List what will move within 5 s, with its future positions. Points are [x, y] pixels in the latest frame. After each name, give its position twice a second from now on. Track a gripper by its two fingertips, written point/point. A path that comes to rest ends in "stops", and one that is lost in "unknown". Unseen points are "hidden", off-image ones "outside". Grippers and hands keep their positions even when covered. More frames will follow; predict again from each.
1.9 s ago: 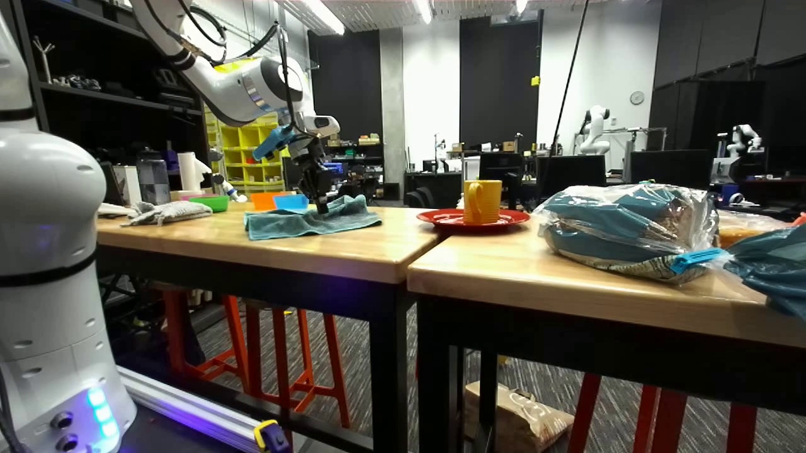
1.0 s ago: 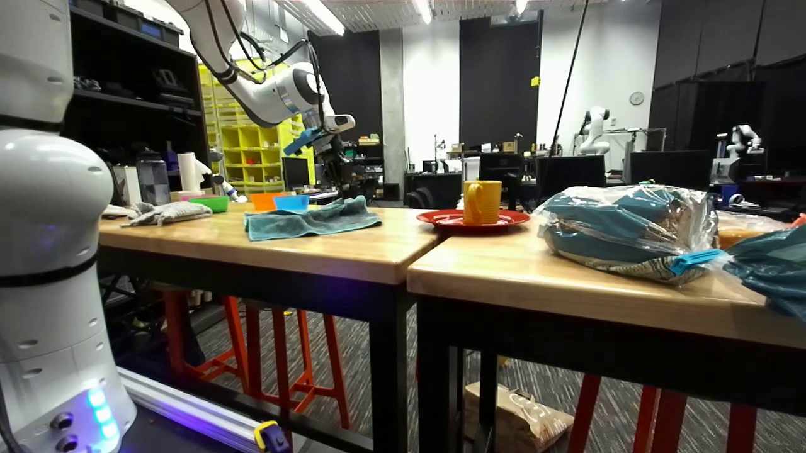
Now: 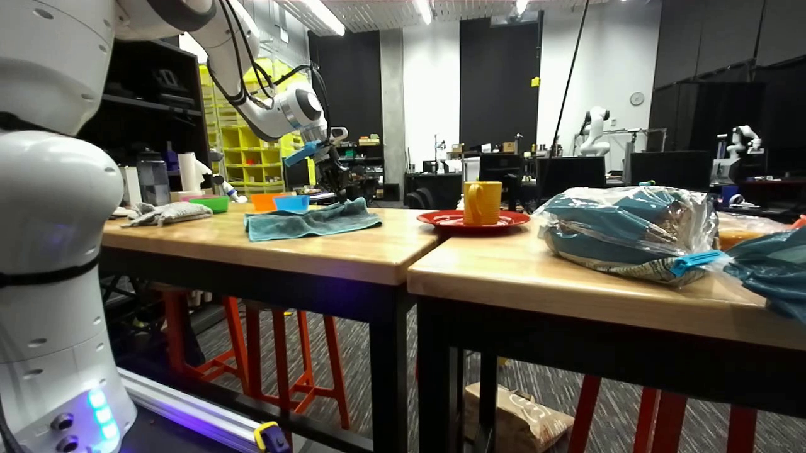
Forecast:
gripper: [344, 202]/[344, 202] [340, 206]/[340, 206] [340, 212]/[340, 212] [343, 210]/[343, 210] [344, 208]/[344, 208] [348, 202]/[348, 202] [344, 190]/[343, 190] [343, 198]/[343, 198] [325, 211]/[325, 211] [301, 209]/[301, 209] [286, 221]/[286, 221]

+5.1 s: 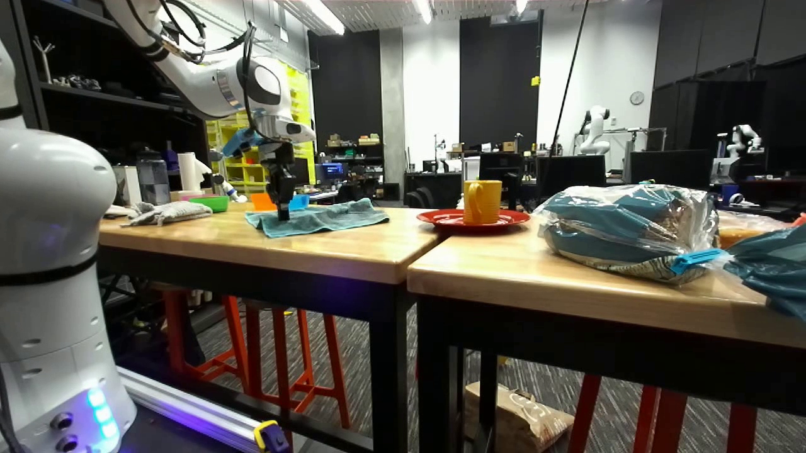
gripper: [285, 222]/[285, 222] [281, 233]/[281, 233] [277, 234]/[277, 234] [273, 237]/[273, 237] [278, 233]/[278, 233] [293, 212]/[293, 212] [333, 202]/[333, 203] [368, 212]/[368, 212] [385, 219]/[385, 219] [395, 220]/[395, 220] [405, 221]/[405, 221]

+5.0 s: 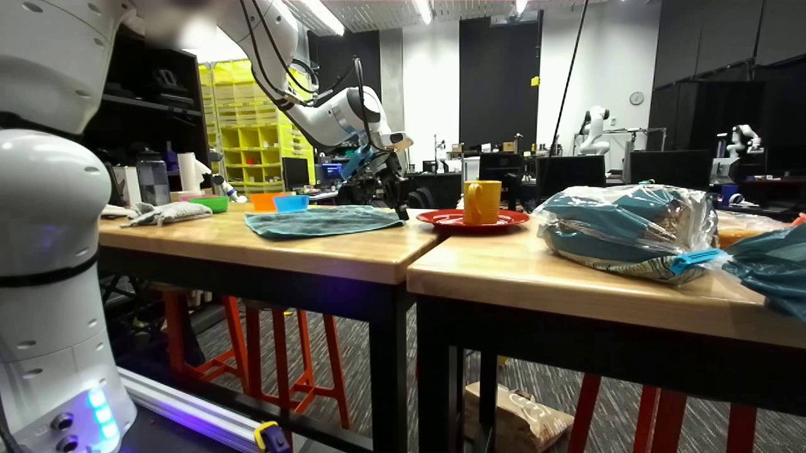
gripper: [405, 221]/[405, 221] [396, 210]/[396, 210] [374, 202]/[374, 202] [339, 216]/[338, 216] [311, 224]/[311, 224] [288, 236]/[288, 236] [277, 239]/[277, 239] [267, 236]/[267, 236] [260, 231]/[260, 231] [262, 222]/[262, 222] [267, 219]/[267, 219]

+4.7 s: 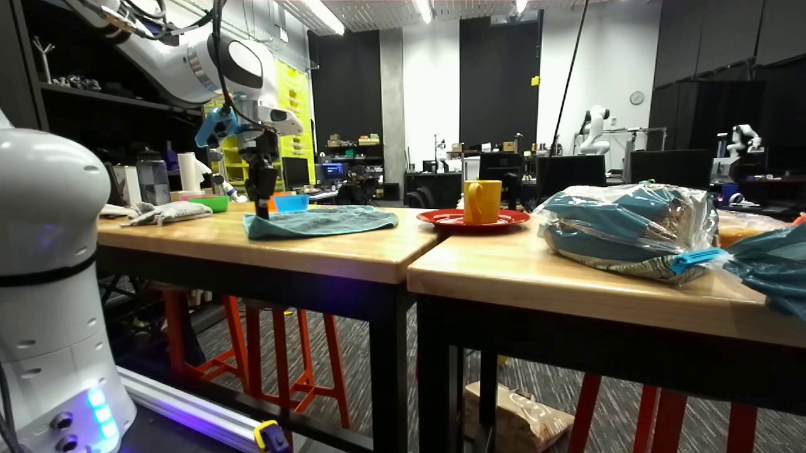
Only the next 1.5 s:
gripper: [263, 221]/[263, 221] [268, 217]/[268, 217] [271, 208]/[271, 209] [269, 203]/[269, 203]

